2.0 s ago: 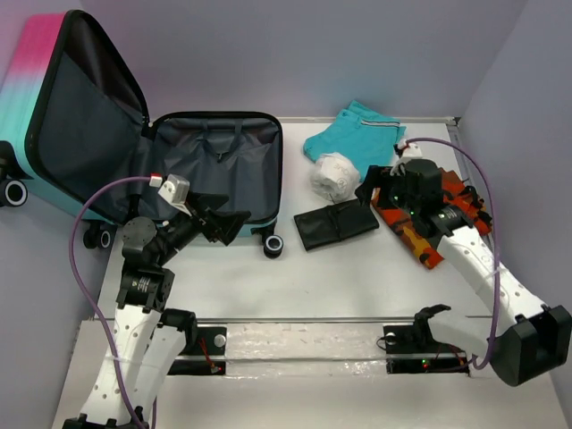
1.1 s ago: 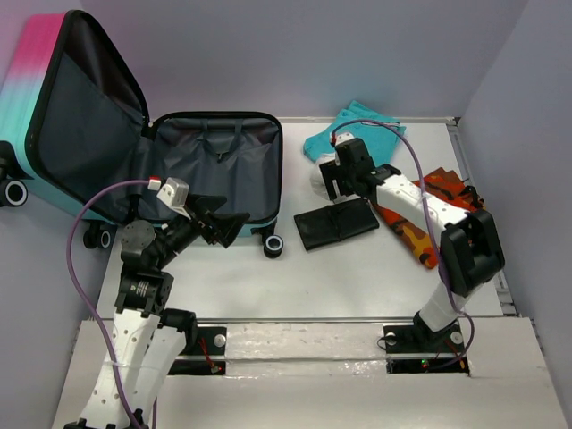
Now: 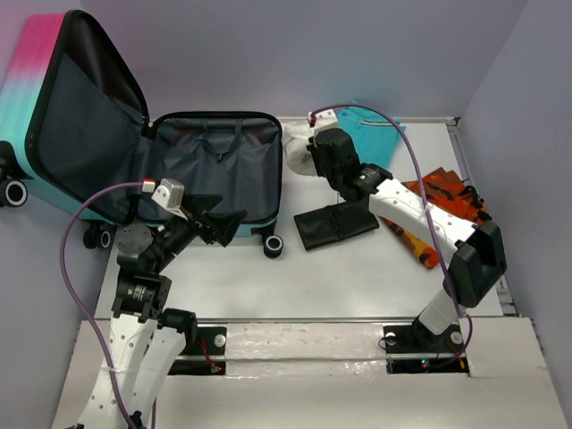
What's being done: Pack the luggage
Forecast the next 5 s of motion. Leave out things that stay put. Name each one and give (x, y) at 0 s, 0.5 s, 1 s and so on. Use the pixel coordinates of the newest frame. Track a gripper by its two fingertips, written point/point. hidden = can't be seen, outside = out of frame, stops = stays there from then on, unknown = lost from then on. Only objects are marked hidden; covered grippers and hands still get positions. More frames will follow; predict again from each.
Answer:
white drawstring bag: (303, 148) (189, 170) (173, 177) stops
black flat pouch: (336, 223) (336, 223) (336, 223) (334, 220) (330, 215) (298, 182) (228, 104) (231, 158) (237, 167) stops
robot's left gripper: (222, 195)/(245, 209) (214, 189)/(238, 201) (323, 201)/(336, 208) (342, 227)/(354, 239) (336, 221)/(347, 231) (333, 218)/(333, 218) (230, 116)/(234, 115) (215, 145)/(246, 141) (285, 177)/(312, 181) (307, 197)/(333, 205) (312, 198)/(337, 207)
robot's right gripper: (322, 154)/(327, 153) (265, 159)/(293, 147) (381, 163)/(409, 166) (403, 168)/(431, 173) (391, 174)/(419, 177) (398, 176)/(426, 179) (385, 177)/(413, 180) (363, 179)/(387, 182) (386, 147)/(408, 159) (376, 152)/(393, 165) (372, 160)/(375, 163)

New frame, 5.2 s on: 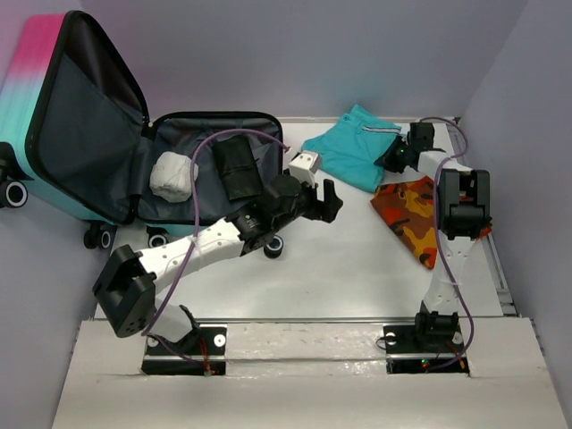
folded turquoise garment: (354, 148) (362, 154) (349, 163) (346, 171) (347, 172) (348, 166) (315, 117) (236, 161) (235, 174) stops
folded orange camouflage garment: (432, 215) (437, 217) (440, 219) (440, 219) (440, 219) (440, 219) (440, 219) (440, 219) (440, 219) (440, 219) (412, 204)
robot's left gripper: (317, 193)/(342, 202) (338, 150)/(362, 153) (308, 142)/(330, 142) (309, 160)/(330, 160) (327, 165)/(329, 165) (331, 150)/(331, 150) (295, 95)/(295, 95) (165, 132)/(190, 117) (204, 107)/(236, 100) (264, 171)/(292, 181) (265, 174)/(293, 187)
robot's right gripper: (378, 163)/(380, 165) (393, 169)/(395, 170) (374, 173)/(376, 173) (373, 181)/(376, 181) (374, 180)/(376, 181) (375, 168)/(377, 170) (344, 134)/(346, 135) (253, 150)/(271, 152) (300, 136)/(321, 137) (414, 202)/(432, 211) (399, 198)/(414, 205)

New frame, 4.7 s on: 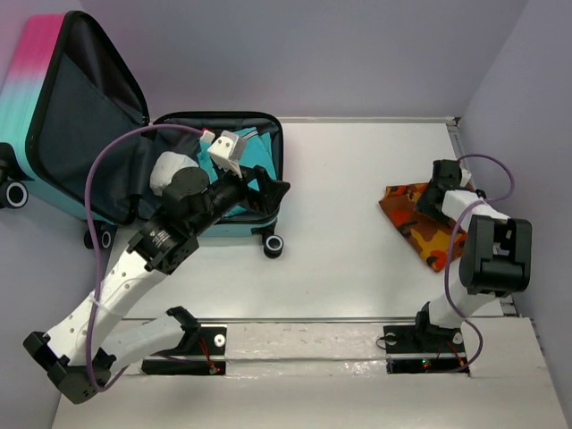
folded orange camouflage garment: (440, 219) (397, 199) (366, 201) (360, 201) (360, 197) (360, 197) (360, 197) (362, 198) (347, 178) (229, 138) (204, 180)
robot's left gripper: (260, 171)/(288, 183) (272, 180)/(299, 194) (291, 207)/(317, 216) (301, 205)/(327, 213) (323, 181)/(351, 189) (326, 170)/(351, 176) (327, 178)/(345, 182) (342, 185)/(343, 185) (340, 155)/(341, 155) (199, 127)/(205, 124) (149, 148)/(174, 132)
robot's right gripper: (423, 210)/(438, 218) (356, 191)/(371, 193) (352, 197)/(379, 199) (383, 215)/(408, 228) (387, 209)/(392, 213) (389, 209)/(392, 211) (389, 209)/(392, 211) (387, 208)/(390, 210) (365, 189)/(368, 190) (265, 145)/(268, 146) (242, 167)/(264, 167)

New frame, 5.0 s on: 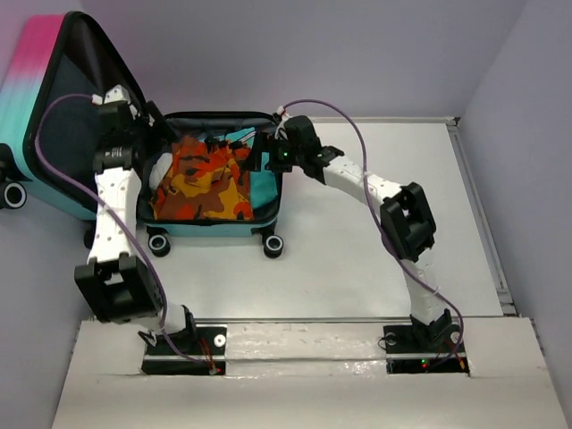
pink and teal suitcase: (139, 143) (139, 143) (139, 143) (139, 141) (189, 148) (209, 159) (215, 161) (215, 161) (222, 162) (294, 159) (294, 157)
robot's left gripper: (149, 148)/(174, 132) (92, 202)/(122, 175) (80, 218)/(101, 195) (73, 187)/(73, 186) (157, 169)/(157, 169) (263, 163)/(294, 185) (151, 125)/(151, 125) (124, 159)/(124, 159) (137, 160)/(137, 160) (224, 182)/(224, 182) (206, 135)/(231, 126)
robot's right gripper: (242, 167)/(264, 167) (283, 173)/(292, 170) (287, 206)/(295, 202) (288, 212)/(296, 208) (291, 208)/(300, 206) (312, 190)/(320, 189) (322, 195)/(323, 195) (323, 199)/(324, 199) (329, 196)/(330, 196) (374, 185)/(375, 185) (363, 179)/(394, 183)

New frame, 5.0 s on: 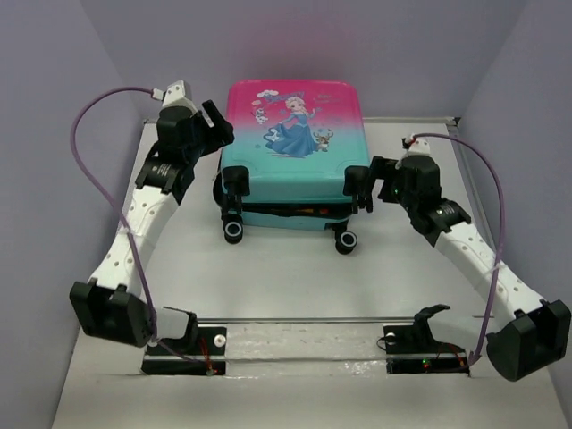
pink and teal suitcase: (294, 157) (294, 157) (291, 160) (305, 186) (300, 188) (300, 185) (301, 185) (301, 185) (283, 178) (280, 176) (284, 173)
robot's left gripper: (206, 135)/(231, 126) (197, 135)/(200, 133) (210, 187)/(210, 187) (227, 225)/(227, 225) (261, 255)/(262, 255) (238, 214)/(251, 211) (207, 115)/(221, 107) (218, 128)/(229, 122) (205, 181)/(212, 176) (228, 229)/(237, 225) (232, 228)/(241, 225)
robot's right gripper: (363, 179)/(393, 183) (378, 141)/(379, 142) (357, 151)/(358, 151) (381, 169)/(381, 170) (334, 118)/(353, 121) (367, 104)/(368, 104) (383, 211)/(384, 211) (370, 214)/(370, 214) (356, 182)/(357, 182) (319, 113)/(340, 119) (344, 99)/(346, 99)

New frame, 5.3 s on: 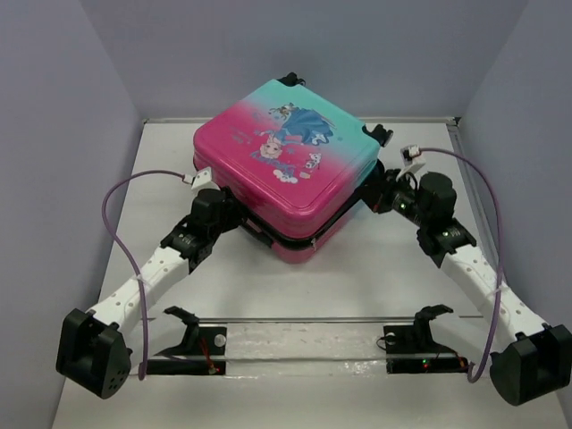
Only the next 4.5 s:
pink and teal suitcase: (288, 170) (302, 168) stops
robot's left gripper: (232, 213)/(245, 208) (248, 190)/(258, 187) (254, 225)/(262, 222) (285, 235)/(297, 235) (292, 233)/(304, 234) (287, 232)/(309, 236) (184, 148)/(204, 134) (200, 154)/(214, 140) (211, 147)/(226, 135) (217, 149)/(231, 137)
robot's right gripper: (356, 187)/(356, 187) (337, 239)/(345, 236) (325, 247)/(334, 242) (325, 245)/(333, 242) (324, 254)/(326, 253) (310, 262)/(313, 261) (301, 264)/(303, 263) (282, 275)/(306, 265) (355, 242)/(356, 243) (370, 198)/(371, 198)

